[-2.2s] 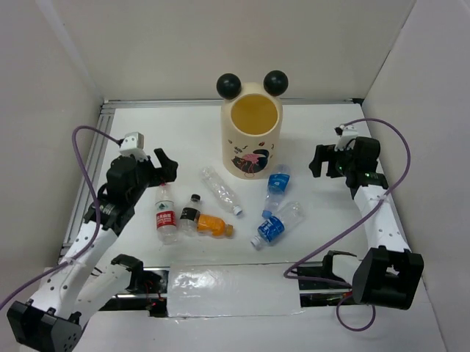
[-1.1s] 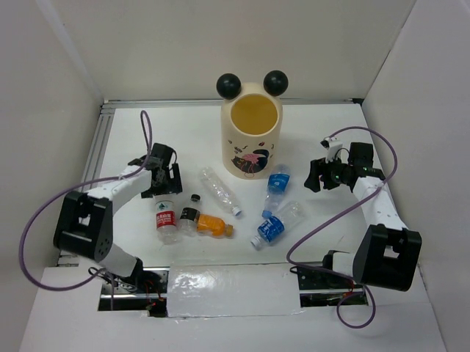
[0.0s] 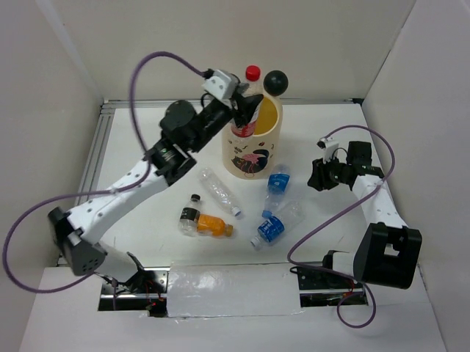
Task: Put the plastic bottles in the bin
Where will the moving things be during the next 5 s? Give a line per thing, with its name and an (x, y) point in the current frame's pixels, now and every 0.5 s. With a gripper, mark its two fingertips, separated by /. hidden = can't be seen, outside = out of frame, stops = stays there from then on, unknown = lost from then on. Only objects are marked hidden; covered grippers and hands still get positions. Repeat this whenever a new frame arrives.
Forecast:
red-label bottle: (248, 104) (259, 102) (257, 116) (254, 122) (253, 122) (254, 122) (254, 122) (254, 122) hidden (253, 119) (253, 119)
black-label bottle: (190, 215) (190, 215) (190, 215) (190, 215) (190, 215) (190, 215) (190, 215) (190, 215) (191, 217) (204, 199) hidden
orange bottle: (214, 226) (214, 226) (214, 226) (214, 226) (214, 226) (214, 226) (214, 226) (214, 226) (218, 227) (225, 230) (225, 230)
blue-label bottle with blue cap: (276, 191) (276, 191) (276, 191) (276, 191) (289, 189) (306, 162) (274, 117) (251, 108) (256, 112) hidden hidden
blue-label bottle with white cap: (278, 224) (278, 224) (278, 224) (278, 224) (288, 236) (301, 249) (295, 235) (288, 222) (286, 218) (289, 222) (289, 223)
robot's left gripper: (249, 85)/(262, 94) (259, 76)/(273, 83) (249, 86)/(276, 100) (192, 160)/(219, 167) (183, 205)/(208, 205) (191, 185)/(214, 179) (183, 182)/(204, 173) (179, 199)/(202, 193) (184, 207)/(206, 205) (198, 192)/(213, 192) (255, 100)/(272, 106)
robot's right gripper: (308, 183)/(315, 180) (306, 183)/(316, 177) (294, 188)/(306, 176) (275, 183)/(289, 185) (279, 176)/(283, 178) (322, 146)/(324, 145) (273, 102)/(273, 98) (236, 112)/(235, 103) (253, 125)/(251, 97) (284, 122)/(284, 117) (293, 191)/(293, 187)

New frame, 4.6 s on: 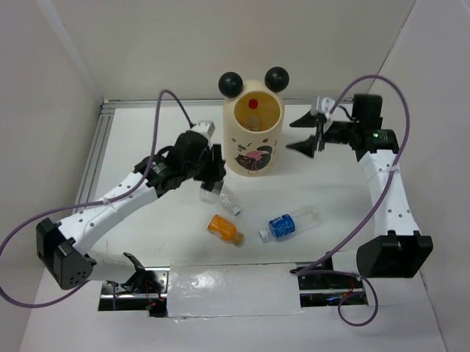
orange bottle: (225, 230) (225, 230) (225, 230) (225, 230) (225, 230) (225, 230) (225, 230) (226, 230) (228, 230) (249, 157) (258, 105)
blue-label bottle with white cap: (289, 224) (289, 223) (287, 222) (286, 220) (285, 218) (267, 171) (250, 125) (252, 117) (249, 126) hidden hidden
robot's left gripper: (210, 171)/(225, 172) (261, 99)/(279, 105) (260, 93)/(277, 98) (236, 107)/(266, 115) (187, 208)/(211, 203) (208, 226)/(229, 213) (210, 234)/(229, 217) (210, 238)/(230, 221) (220, 231)/(234, 221) (238, 188)/(256, 184) (257, 90)/(280, 91)
robot's right gripper: (285, 146)/(289, 125) (293, 193)/(293, 188) (293, 212)/(292, 187) (287, 237)/(276, 213) (280, 229)/(273, 214) (253, 181)/(247, 159) (240, 135)/(237, 113) (251, 128)/(247, 98) (278, 159)/(277, 125) (292, 177)/(292, 177) (292, 197)/(292, 197)

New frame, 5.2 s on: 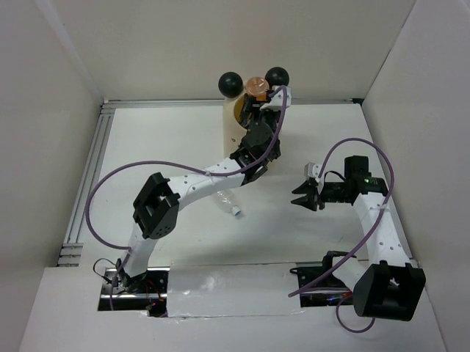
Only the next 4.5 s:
clear unlabelled bottle: (220, 191) (220, 191) (220, 191) (220, 191) (221, 191) (215, 191) (211, 133) (243, 102) (257, 107) (261, 110)
robot's left gripper: (246, 94)/(267, 95) (242, 96)/(270, 98) (189, 119)/(210, 116) (142, 200)/(163, 191) (143, 210)/(164, 201) (145, 210)/(166, 202) (135, 203)/(155, 196) (159, 197)/(181, 193) (170, 197)/(192, 194) (186, 191)/(209, 191)
robot's right gripper: (291, 201)/(292, 192) (287, 209)/(290, 187) (251, 209)/(251, 197) (199, 190)/(211, 172) (202, 188)/(218, 172) (205, 193)/(208, 189) (204, 139)/(201, 127) (237, 108)/(235, 95) (247, 122)/(243, 94) (279, 121)/(298, 107)

